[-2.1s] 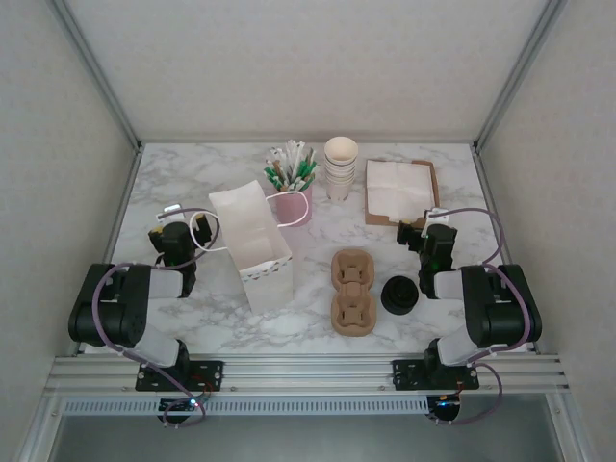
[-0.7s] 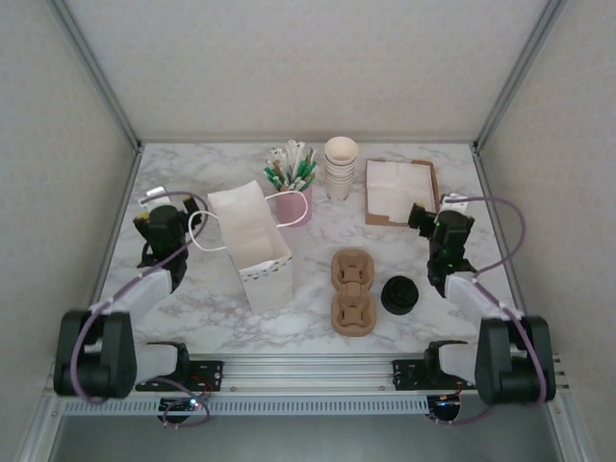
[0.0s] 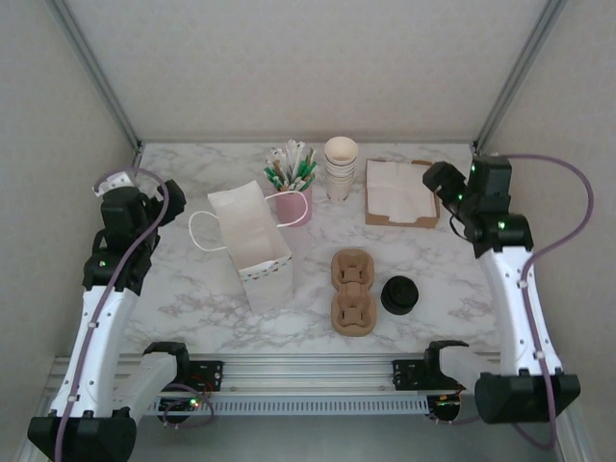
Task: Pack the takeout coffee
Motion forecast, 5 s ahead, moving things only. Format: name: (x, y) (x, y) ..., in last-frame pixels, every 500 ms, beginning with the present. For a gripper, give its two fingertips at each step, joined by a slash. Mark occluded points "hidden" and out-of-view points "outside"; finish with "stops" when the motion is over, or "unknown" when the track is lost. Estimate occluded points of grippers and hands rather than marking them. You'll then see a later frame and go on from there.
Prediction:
black paper coffee cup: (340, 159) (340, 159) (339, 159) (339, 158) (338, 158) (344, 142) (352, 123) (373, 155) (353, 223) (321, 253) (302, 264)
robot's left gripper: (134, 206)/(169, 186) (142, 213)/(177, 194) (143, 214)/(178, 196) (144, 215)/(178, 195) (144, 215)/(178, 195) (144, 215)/(178, 195) (143, 215)/(177, 195) (130, 221)/(164, 198) (136, 251)/(160, 223) (146, 270)/(169, 242) (145, 260)/(174, 235)
robot's right gripper: (434, 174)/(455, 196) (377, 155)/(387, 168) (355, 152)/(362, 162) (354, 150)/(359, 156) (355, 151)/(356, 153) (357, 149)/(357, 149) (369, 124)/(369, 124) (397, 156)/(397, 156) (381, 224)/(381, 224) (337, 253)/(337, 253) (318, 258)/(318, 258)

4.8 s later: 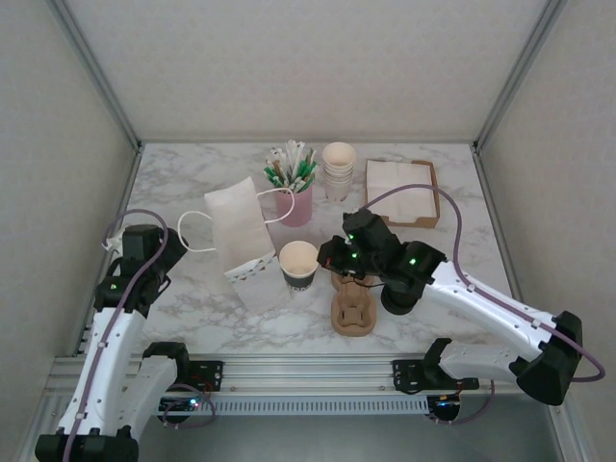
black paper coffee cup: (299, 265) (306, 262) (307, 250) (309, 237) (314, 231) (318, 231) stops
robot's left gripper: (144, 266)/(171, 239) (145, 246)/(178, 224) stops
robot's right gripper: (319, 256)/(320, 256) (325, 255)/(325, 255) (318, 247)/(318, 247) (325, 230)/(325, 230) (330, 224)/(332, 225) (332, 227)/(340, 230) (340, 211)/(371, 218) (386, 251)/(422, 259) (392, 277)/(424, 292) (393, 279)/(420, 295) (392, 280)/(419, 295)

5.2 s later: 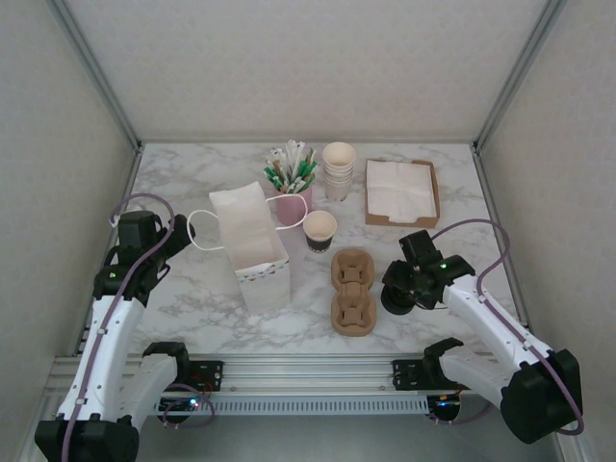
black plastic lid: (399, 293) (399, 293) (399, 293) (399, 293) (400, 293) (401, 290) (392, 270) (345, 232) (322, 225) stops
robot's right gripper: (392, 280)/(419, 295) (393, 283)/(417, 296) (394, 283)/(417, 296) (393, 281)/(418, 295) (393, 283)/(418, 296) (395, 282)/(418, 294) (385, 255)/(409, 263) (332, 230)/(357, 227) (312, 225)/(336, 219) stops

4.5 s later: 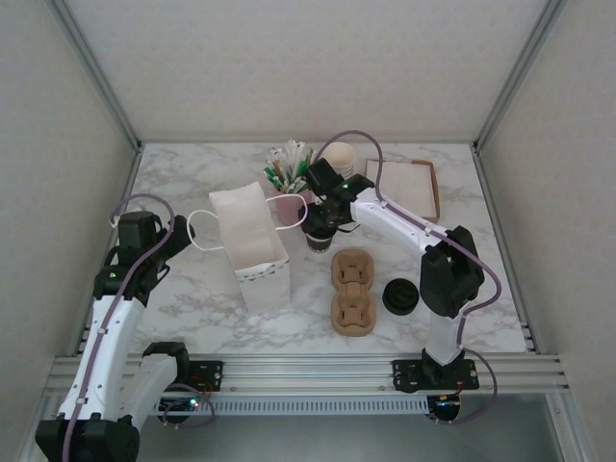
black paper coffee cup: (320, 231) (319, 231) (319, 231) (319, 231) (319, 229) (324, 229) (332, 231) (335, 233) stops
black plastic lid: (320, 222) (319, 222) (318, 222) (318, 222) (318, 221) (325, 220) (333, 224) (336, 226) stops
robot's right gripper: (309, 223)/(333, 217) (308, 224)/(332, 218) (308, 225)/(332, 219) (308, 224)/(331, 220) (310, 225)/(333, 219) (316, 222)/(339, 218) (322, 225)/(348, 222) (325, 225)/(353, 223) (329, 222)/(352, 221) (323, 221)/(357, 224) (324, 218)/(359, 218)

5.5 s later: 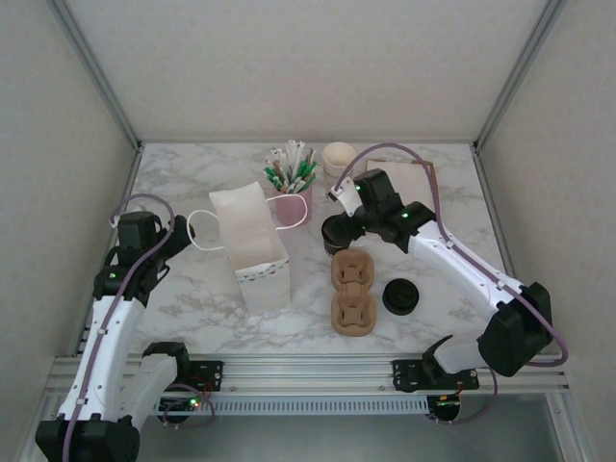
robot's right gripper: (332, 226)/(355, 206) (341, 239)/(352, 211) (334, 239)/(342, 211) (334, 241)/(341, 214) (335, 241)/(340, 216) (333, 240)/(340, 215) (331, 236)/(341, 209) (343, 189)/(366, 177) (352, 254)/(375, 255) (344, 282)/(363, 283) (345, 282)/(362, 283)

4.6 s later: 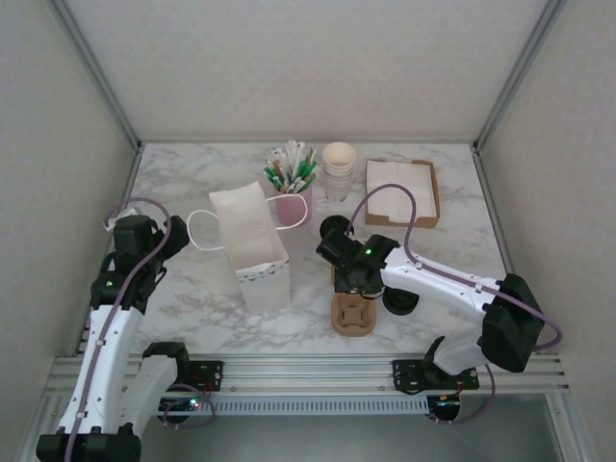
brown pulp cup carrier: (353, 291) (353, 291) (353, 291) (353, 290) (354, 289) (357, 282) (364, 267) (351, 213) (290, 183) (247, 192) (247, 203)
robot's right gripper: (345, 283)/(362, 283) (345, 283)/(362, 283) (347, 286)/(364, 287) (344, 286)/(361, 287) (346, 287)/(361, 288) (348, 284)/(362, 285) (358, 269)/(372, 269) (351, 204)/(367, 203) (275, 184)/(291, 179) (240, 195)/(255, 189) (231, 208)/(246, 202)

